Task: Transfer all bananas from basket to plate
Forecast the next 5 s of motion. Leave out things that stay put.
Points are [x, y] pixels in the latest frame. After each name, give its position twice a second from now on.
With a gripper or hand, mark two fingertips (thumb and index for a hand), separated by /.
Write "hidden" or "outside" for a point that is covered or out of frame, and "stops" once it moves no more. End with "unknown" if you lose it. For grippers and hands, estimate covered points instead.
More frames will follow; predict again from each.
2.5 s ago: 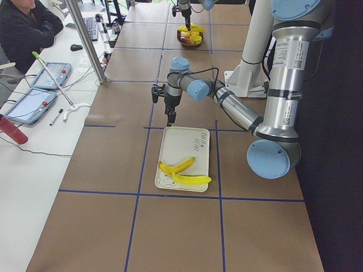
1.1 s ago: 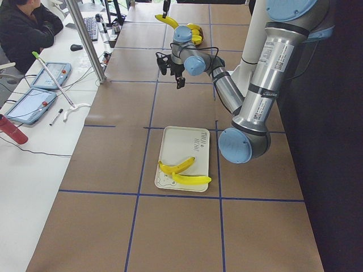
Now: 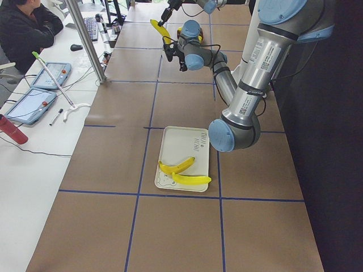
yellow banana: [162, 31] [162, 31] [163, 31] [163, 31] [164, 33] [164, 34] [166, 36] [166, 37] [166, 36] [166, 46] [166, 55]
robot's left gripper: [181, 70]/[176, 56] [183, 65]/[176, 52] [182, 59]/[171, 48] [175, 54]/[161, 47] [173, 52]/[159, 46] [173, 49]/[159, 47] [174, 47]/[160, 45] [173, 47]/[163, 45] [171, 44]/[164, 43] [170, 44]/[163, 43] [165, 52]/[158, 50]
robot's right gripper: [159, 26]/[160, 27] [160, 26]/[161, 27] [160, 25]/[161, 26] [162, 26]/[163, 28] [162, 26]/[163, 27] [162, 26]/[163, 28] [164, 27]/[165, 29] [165, 29]/[166, 30] [166, 28]/[167, 30] [168, 24]/[170, 28] [172, 22]/[173, 26]

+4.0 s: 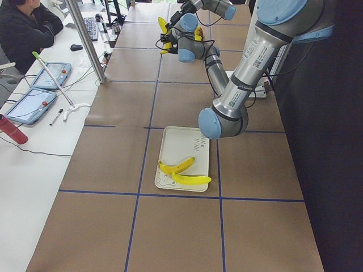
yellow banana: [166, 36] [166, 45] [166, 54] [166, 63] [168, 89] [170, 118] [173, 145] [175, 149] [178, 153] stops
robot's left gripper: [171, 45]/[164, 43] [170, 44]/[163, 43] [165, 50]/[158, 49] [170, 69]/[163, 65] [171, 95]/[167, 90] [173, 127]/[170, 120] [171, 153]/[169, 146] [173, 162]/[170, 154] [175, 159]/[173, 152] [178, 157]/[175, 142] [180, 143]/[176, 128]
robot's right gripper: [166, 28]/[167, 30] [168, 24]/[169, 28] [172, 22]/[173, 26] [171, 24]/[172, 25] [173, 25]/[173, 21] [179, 23]/[178, 17] [181, 23]/[180, 17] stops

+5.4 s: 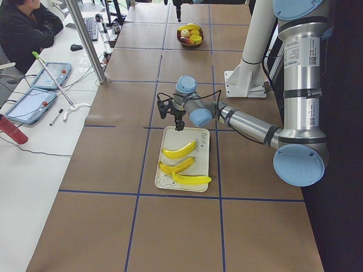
yellow banana: [190, 27] [190, 27] [190, 27] [190, 27] [190, 27] [190, 27] [188, 23] [187, 17] [180, 15] [165, 16] [161, 19]
robot's left gripper: [177, 130]/[173, 115] [175, 125]/[171, 111] [174, 123]/[170, 108] [174, 122]/[170, 108] [174, 122]/[170, 108] [174, 122]/[170, 108] [174, 121]/[170, 107] [174, 121]/[170, 106] [172, 114]/[168, 99] [175, 95]/[168, 82] [179, 73]/[169, 60]
robot's right gripper: [180, 22]/[180, 16] [178, 27]/[179, 22] [179, 29]/[180, 24] [180, 29]/[180, 25] [181, 30]/[182, 26] [182, 32]/[182, 28] [182, 30]/[182, 28] [182, 21]/[182, 20] [169, 14]/[170, 12] [153, 9]/[154, 8] [151, 13]/[152, 13]

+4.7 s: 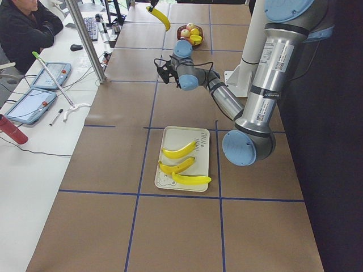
yellow banana: [161, 17] [162, 20] [163, 23] [164, 25] [166, 28] [168, 30] [171, 32] [171, 33] [171, 34] [168, 35] [168, 48]
robot's left gripper: [177, 87]/[169, 75] [178, 68]/[168, 55] [176, 58]/[164, 49] [174, 50]/[161, 45] [179, 46]/[166, 42] [180, 44]/[166, 41] [179, 44]/[166, 40] [178, 44]/[167, 41] [175, 43]/[168, 41] [174, 43]/[167, 41] [167, 49]/[161, 47]
robot's right gripper: [150, 12]/[152, 11] [151, 12]/[153, 12] [153, 11]/[154, 12] [155, 14]/[156, 15] [156, 16]/[158, 16] [161, 19]/[161, 20] [165, 22]/[165, 23] [166, 23]/[167, 24] [167, 22]/[168, 23] [170, 18]/[171, 20] [176, 16]/[175, 17]

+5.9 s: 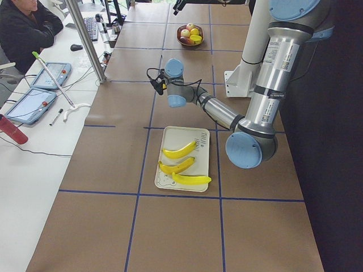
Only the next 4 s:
yellow banana: [171, 83] [173, 108] [176, 120] [179, 131] [181, 136] [183, 138] stops
hand on the right: outside outside outside outside outside outside [45, 24]/[44, 27] [44, 30]/[44, 33] [43, 36]/[43, 39]
robot's left gripper: [170, 87]/[166, 82] [170, 112]/[167, 106] [174, 131]/[172, 125] [178, 138]/[176, 131] [180, 146]/[178, 134] [170, 154]/[169, 139] [161, 178]/[163, 160] [163, 196]/[165, 177] [168, 200]/[169, 180]
robot's right gripper: [175, 15]/[174, 10] [176, 10]/[175, 3] [175, 6]/outside [176, 6]/[175, 1] [177, 8]/[177, 2] [180, 8]/[180, 2] [185, 5]/[184, 1] stops

